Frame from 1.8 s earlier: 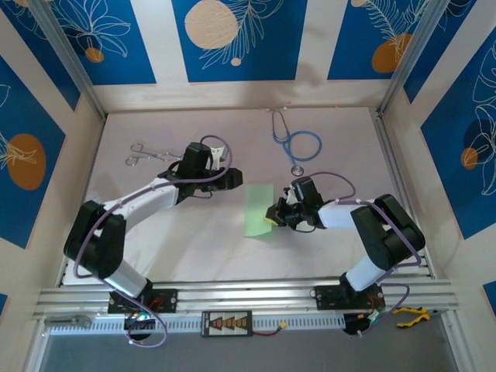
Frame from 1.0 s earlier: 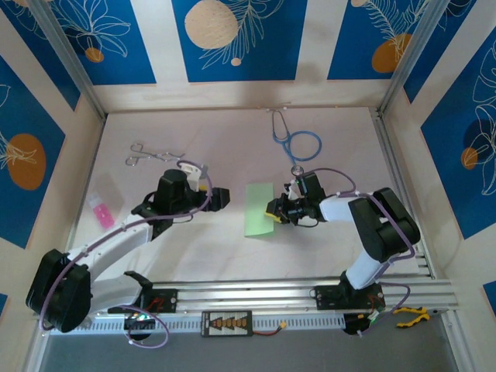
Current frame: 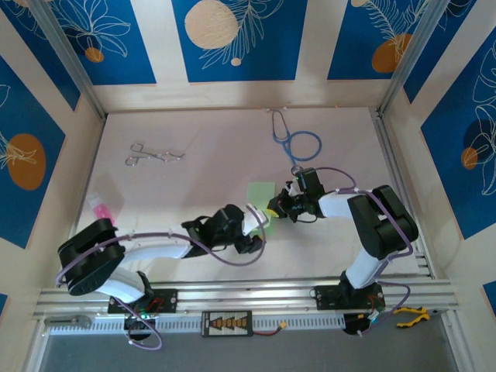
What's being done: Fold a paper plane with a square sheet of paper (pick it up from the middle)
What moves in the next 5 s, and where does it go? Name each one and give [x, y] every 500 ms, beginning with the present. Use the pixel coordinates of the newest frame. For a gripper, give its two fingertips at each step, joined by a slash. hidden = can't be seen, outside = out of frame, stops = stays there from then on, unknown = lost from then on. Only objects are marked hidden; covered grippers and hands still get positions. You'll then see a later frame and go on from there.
robot's left gripper: [254, 223]/[263, 237] [259, 220]/[268, 234] [261, 219]/[267, 230] [264, 222]/[265, 225] [263, 223]/[263, 223] [263, 218]/[263, 218] [265, 218]/[265, 218] [265, 218]/[266, 218] [259, 214]/[259, 214] [255, 213]/[255, 213] [251, 217]/[251, 217]
robot's right gripper: [266, 209]/[267, 210] [266, 210]/[266, 210] [266, 210]/[266, 211] [266, 211]/[266, 211] [269, 207]/[274, 211] [285, 210]/[288, 212] [277, 223]/[277, 223] [272, 228]/[272, 229] stops

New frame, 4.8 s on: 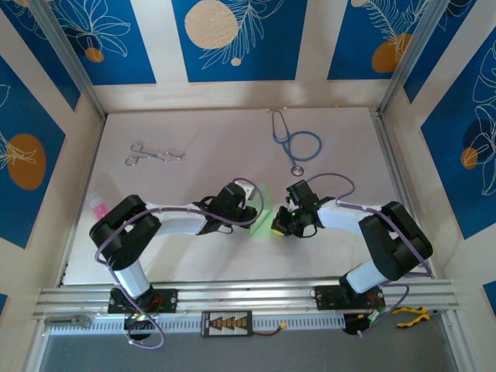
robot's right gripper: [274, 229]/[275, 229] [274, 229]/[274, 229] [274, 229]/[274, 229] [274, 229]/[274, 229] [270, 226]/[271, 227] [268, 230]/[269, 230] [268, 230]/[269, 230] [269, 229]/[269, 229] [262, 212]/[262, 212] [259, 215]/[260, 215] [263, 217]/[263, 217]

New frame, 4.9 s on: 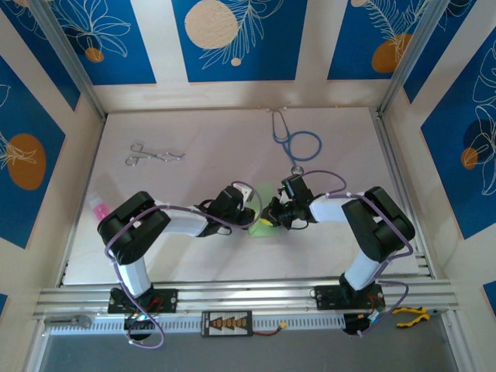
robot's left gripper: [252, 215]/[252, 215] [252, 215]/[252, 215] [252, 215]/[252, 215] [252, 216]/[252, 216] [252, 216]/[253, 216] [252, 216]/[253, 216] [249, 215]/[254, 216] [256, 216]/[258, 216] [265, 224]/[266, 224] [261, 230]/[262, 230] [259, 233]/[260, 233]
robot's right gripper: [262, 218]/[262, 219] [264, 212]/[265, 212] [268, 209]/[268, 209] [271, 209]/[271, 209] [276, 202]/[277, 203] [264, 212]/[265, 212] stops

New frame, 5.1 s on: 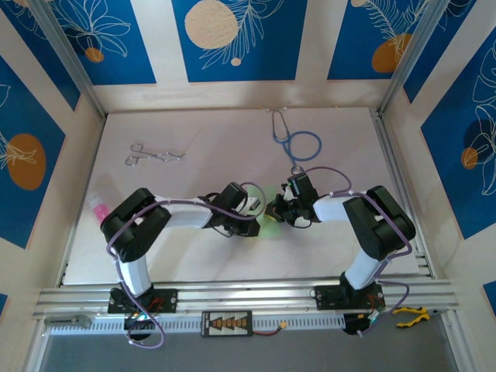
robot's left gripper: [257, 234]/[258, 234] [251, 240]/[252, 240] [261, 226]/[261, 226] [259, 229]/[259, 229] [259, 228]/[259, 228] [259, 228]/[259, 228] [258, 229]/[258, 229] [267, 216]/[269, 216] [262, 223]/[262, 223] stops
robot's right gripper: [266, 213]/[267, 213] [266, 213]/[266, 213] [266, 213]/[266, 214] [266, 212]/[266, 213] [264, 218]/[264, 218] [275, 209]/[275, 209] [278, 207]/[278, 207] [278, 207]/[278, 207] [275, 199]/[275, 199] [268, 215]/[268, 216] [280, 207]/[280, 208]

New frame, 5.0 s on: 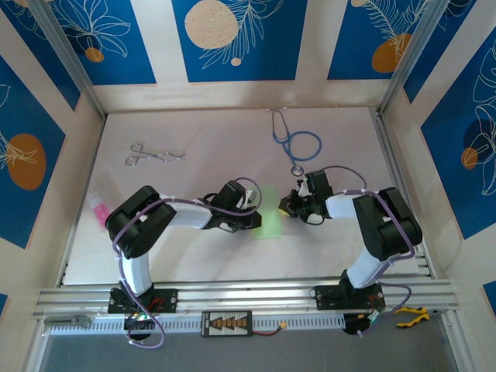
robot's left gripper: [260, 224]/[260, 224] [260, 224]/[260, 224] [262, 223]/[262, 223] [264, 225]/[264, 225] [258, 232]/[259, 232] [252, 238]/[253, 238] [254, 227]/[254, 227] [252, 218]/[252, 218] stops
robot's right gripper: [280, 207]/[280, 208] [271, 214]/[271, 214] [270, 213]/[270, 214] [269, 213]/[269, 214] [268, 214]/[269, 214] [268, 214]/[268, 214] [268, 210]/[270, 211] [276, 217]/[282, 221] [275, 228]/[281, 231] [272, 229]/[279, 232] [263, 219]/[272, 224]

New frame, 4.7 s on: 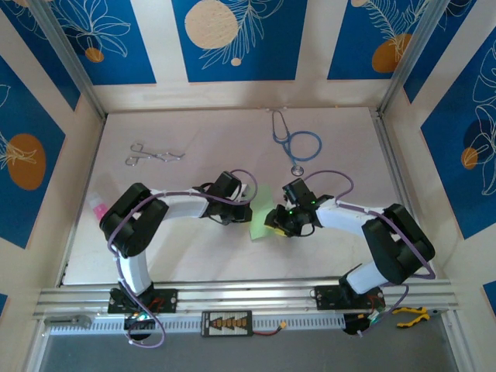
green paper sheet: [260, 212] [258, 211] [259, 212] [261, 214] [263, 214] [278, 204] [304, 202] [292, 208] [276, 212] [262, 216] [261, 216]
robot's left gripper: [250, 218]/[250, 218] [250, 219]/[250, 219] [250, 220]/[250, 220] [251, 220]/[251, 220] [249, 220]/[252, 219] [233, 198]/[241, 198] [203, 196]/[214, 194] [180, 202]/[192, 198] [174, 204]/[187, 198] [192, 211]/[205, 207] [219, 213]/[229, 209]
robot's right gripper: [268, 225]/[277, 230] [263, 215]/[271, 220] [263, 206]/[269, 210] [266, 204]/[270, 208] [269, 208]/[270, 208] [285, 197]/[285, 197] [306, 194]/[307, 194] [287, 200]/[287, 200] [248, 212]/[256, 210] [271, 210]/[274, 211] [271, 214]/[272, 215]

